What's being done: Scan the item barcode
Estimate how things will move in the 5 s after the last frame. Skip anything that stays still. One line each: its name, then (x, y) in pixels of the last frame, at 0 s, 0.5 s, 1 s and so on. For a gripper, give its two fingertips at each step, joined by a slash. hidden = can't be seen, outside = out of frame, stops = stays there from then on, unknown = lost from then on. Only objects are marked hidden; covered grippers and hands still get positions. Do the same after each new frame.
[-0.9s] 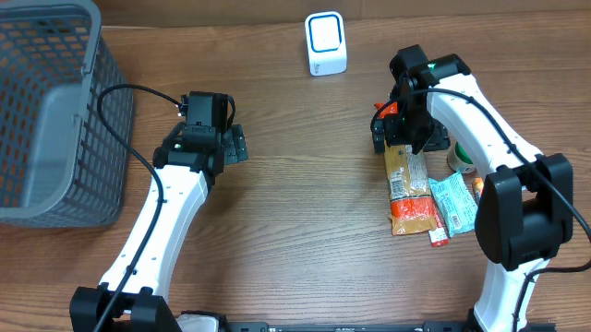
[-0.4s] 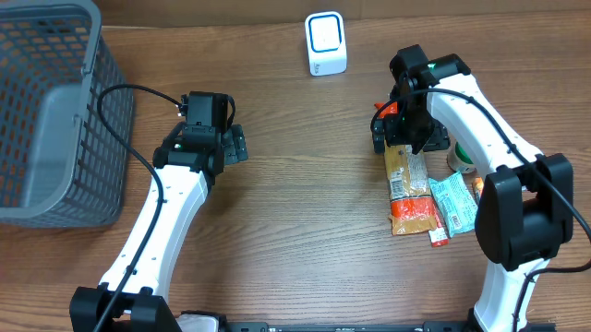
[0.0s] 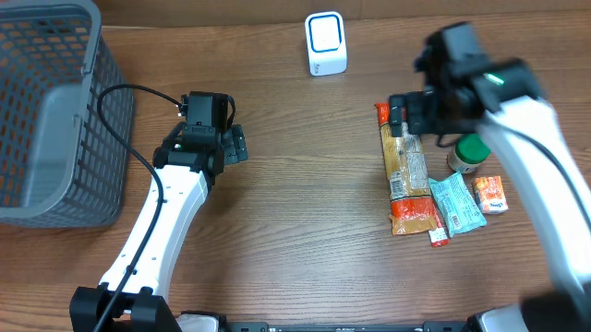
robot's left gripper: (181, 151)/(226, 141) (181, 151)/(226, 141) (181, 151)/(226, 141) (181, 151)/(226, 141) (181, 151)/(226, 141) (181, 151)/(226, 141) (181, 151)/(226, 141) (181, 151)/(226, 141) (176, 147)/(223, 136) (103, 166)/(164, 141) (109, 236)/(159, 207)
robot's right gripper: (393, 129)/(444, 122) (496, 110)/(578, 100) (539, 182)/outside (523, 183)/outside (478, 181)/(540, 175) (458, 193)/(511, 189) stops

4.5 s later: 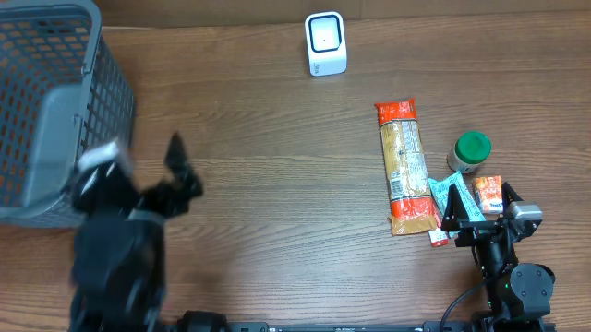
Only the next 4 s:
robot's left gripper: (103, 166)/(164, 141) (109, 236)/(159, 207) (115, 198)/(156, 186) (155, 190)/(190, 181) (179, 203)/(220, 191) (185, 199)/(232, 195) stops

